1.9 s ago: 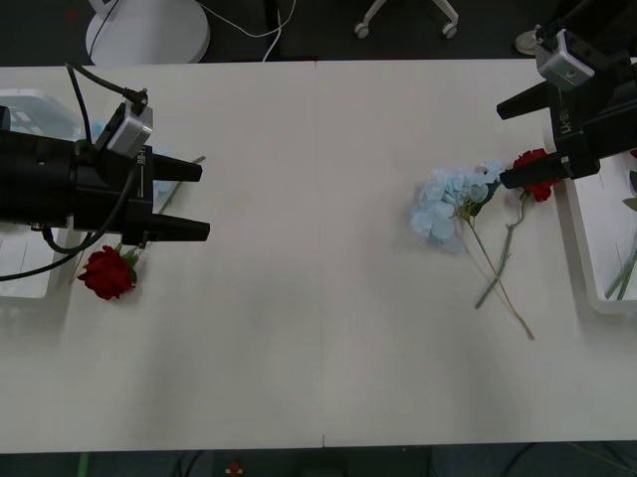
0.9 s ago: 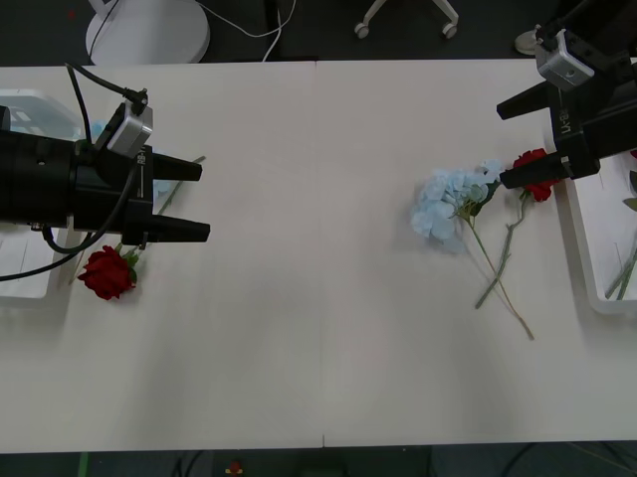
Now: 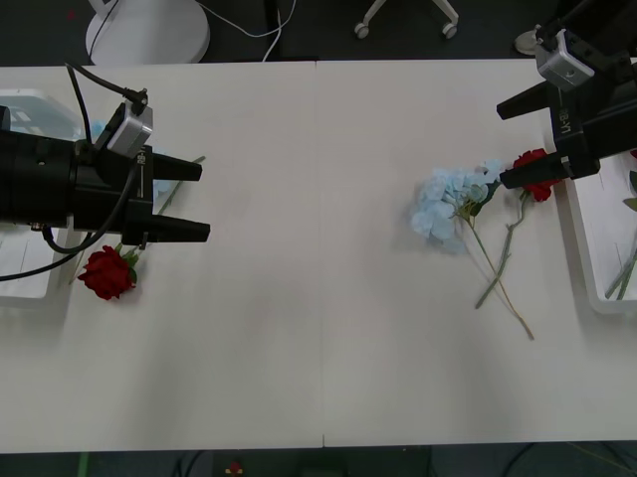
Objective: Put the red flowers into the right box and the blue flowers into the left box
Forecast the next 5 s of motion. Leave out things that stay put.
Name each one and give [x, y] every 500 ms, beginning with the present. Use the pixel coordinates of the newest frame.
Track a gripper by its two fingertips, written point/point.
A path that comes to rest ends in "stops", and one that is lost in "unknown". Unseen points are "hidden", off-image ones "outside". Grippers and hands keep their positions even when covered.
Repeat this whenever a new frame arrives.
blue hydrangea: [119, 186] [119, 186] [119, 186] [119, 186] [119, 186] [119, 186] [119, 186] [105, 163] hidden hidden hidden
red rose: [522, 214] [522, 214] [522, 214] [522, 214] [522, 214] [522, 214] [522, 214] [522, 214] [520, 212] [508, 207] [518, 174]
robot's left gripper: [207, 229]/[200, 176] [201, 216]/[190, 171] [146, 193]/[109, 177] [91, 207]/[41, 198] [119, 201]/[71, 195] [129, 209]/[87, 200] [124, 214]/[101, 210] [110, 204]/[110, 204] [9, 150]/[9, 150] outside outside
robot's right gripper: [502, 175]/[499, 115] [524, 213]/[525, 162] [530, 188]/[582, 189] [524, 214]/[577, 217] [494, 220]/[544, 226] [487, 220]/[537, 228] [478, 219]/[527, 228] [483, 223]/[533, 230] [493, 223]/[518, 226] [507, 221]/[508, 221] [516, 185]/[517, 185]

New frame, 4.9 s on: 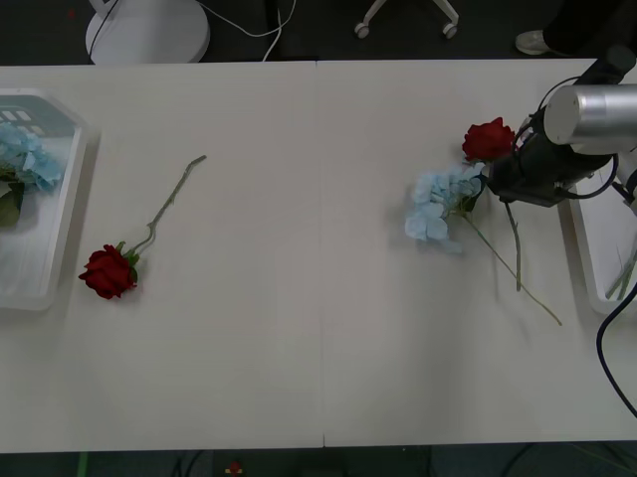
red rose: [134, 240] [134, 240] [134, 240] [134, 240] [134, 240] [134, 240] [134, 240] [134, 240] [126, 237] [151, 227] [175, 206]
blue hydrangea: [471, 230] [468, 235] [468, 235] [468, 235] [468, 235] [468, 235] [468, 235] [468, 235] [468, 235] [460, 223] [454, 214]
red rose: [494, 187] [615, 124] hidden hidden hidden hidden hidden hidden hidden hidden hidden
robot's left gripper: outside outside outside [90, 183]/[45, 170] [153, 240]/[116, 216] [144, 256]/[106, 232] [151, 253]/[112, 231] [156, 246]/[122, 228] [144, 239]/[139, 237] [158, 232]/[158, 232] [191, 194]/[190, 194]
robot's right gripper: [504, 197]/[505, 197] outside outside outside outside [513, 190]/[555, 163] [470, 226]/[515, 206] [462, 251]/[506, 232] [475, 253]/[498, 242] [478, 245]/[478, 245] [457, 214]/[457, 214]

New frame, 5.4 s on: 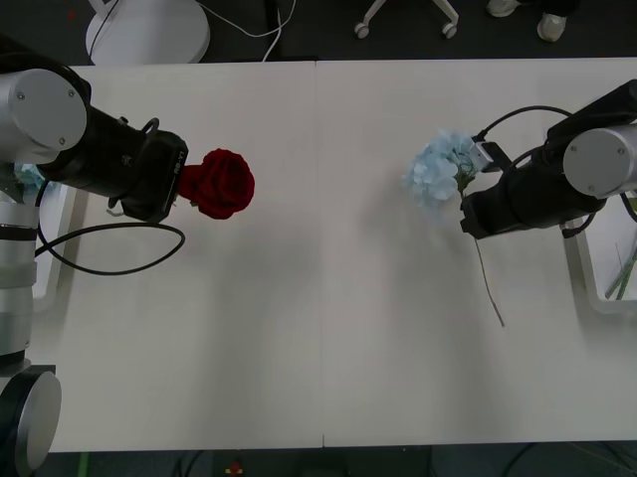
red rose: [192, 187] [195, 196] stops
blue hydrangea: [451, 208] [434, 170] [364, 119] [281, 79] [246, 70] [230, 71] [225, 73] [190, 71] [155, 69] [102, 73] [30, 89]
robot's left gripper: [191, 190]/[191, 190] [190, 174]/[189, 186] [196, 160]/[187, 214] [198, 171]/[158, 195] [184, 201]/[157, 204] [265, 210]/[230, 190] [301, 192]/[267, 173] [292, 169]/[292, 169] [288, 167]/[287, 167] [164, 160]/[164, 160] outside
robot's right gripper: [464, 226]/[464, 226] [445, 204]/[446, 204] [372, 155]/[372, 155] [286, 109]/[286, 108] [254, 98]/[255, 98] [247, 103]/[247, 103] [245, 103]/[245, 103] [244, 104]/[244, 104] [230, 100]/[257, 89] [324, 140]/[351, 116] [440, 162]/[442, 106]

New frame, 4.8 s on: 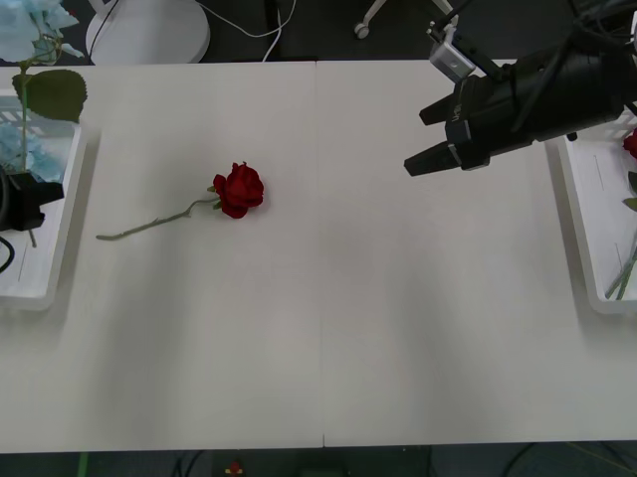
robot's left gripper: [63, 188]/[62, 188] outside outside outside outside [90, 191]/[31, 174] [211, 204]/[164, 185] [176, 222]/[146, 176] [198, 222]/[170, 182] [225, 212]/[197, 174] [246, 224]/[219, 190]
robot's right gripper: [405, 163]/[419, 120] [470, 164]/[469, 106] [471, 166]/[469, 108] [471, 166]/[469, 108] [474, 165]/[473, 109] [475, 164]/[475, 109] stops

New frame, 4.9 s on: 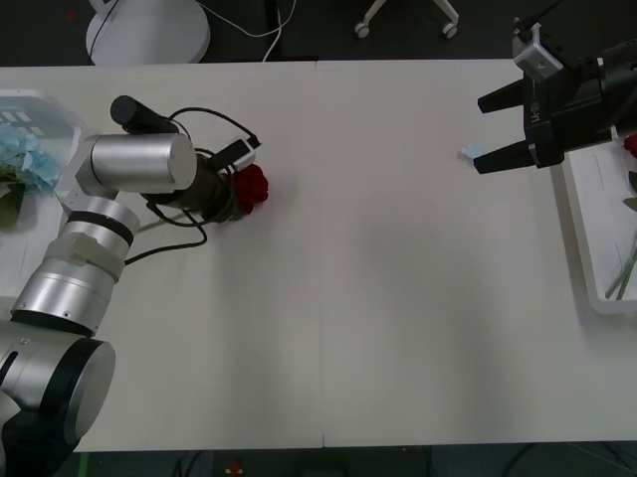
red rose: [200, 199] [208, 215] [216, 207] [225, 182] [257, 162] [324, 151] [357, 137] [371, 128] [369, 128] [368, 129] [445, 125]
robot's left gripper: [241, 213]/[213, 177] [241, 224]/[226, 205] [239, 217]/[238, 217] [245, 177]/[244, 176] [241, 148]/[241, 148] [340, 137]/[340, 137] [387, 110]/[387, 110] [389, 110]/[389, 111] [388, 109]/[388, 109] [377, 110]/[354, 114] [251, 170]/[238, 150]
robot's right gripper: [476, 161]/[479, 108] [476, 162]/[479, 109] [476, 162]/[479, 110] [474, 161]/[477, 109] [484, 183]/[476, 141] [484, 249]/[472, 211] [440, 307]/[437, 262] [388, 289]/[393, 257] [390, 274]/[390, 273] [389, 274]/[390, 273] [410, 265]/[411, 265]

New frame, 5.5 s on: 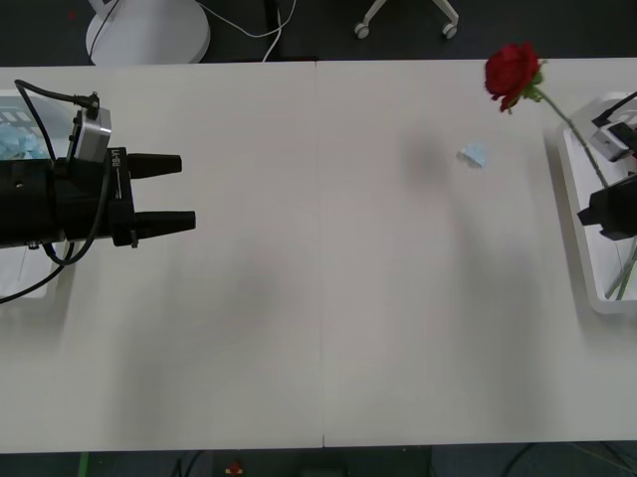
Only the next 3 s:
red rose: [542, 119] hidden [619, 179] stops
robot's left gripper: [193, 216]/[181, 167] [226, 219]/[209, 173] [249, 212]/[230, 161] [245, 215]/[227, 163] stops
robot's right gripper: [584, 217]/[586, 217] outside outside outside [595, 184]/[630, 147] [508, 215]/[515, 152] [460, 224]/[458, 163]

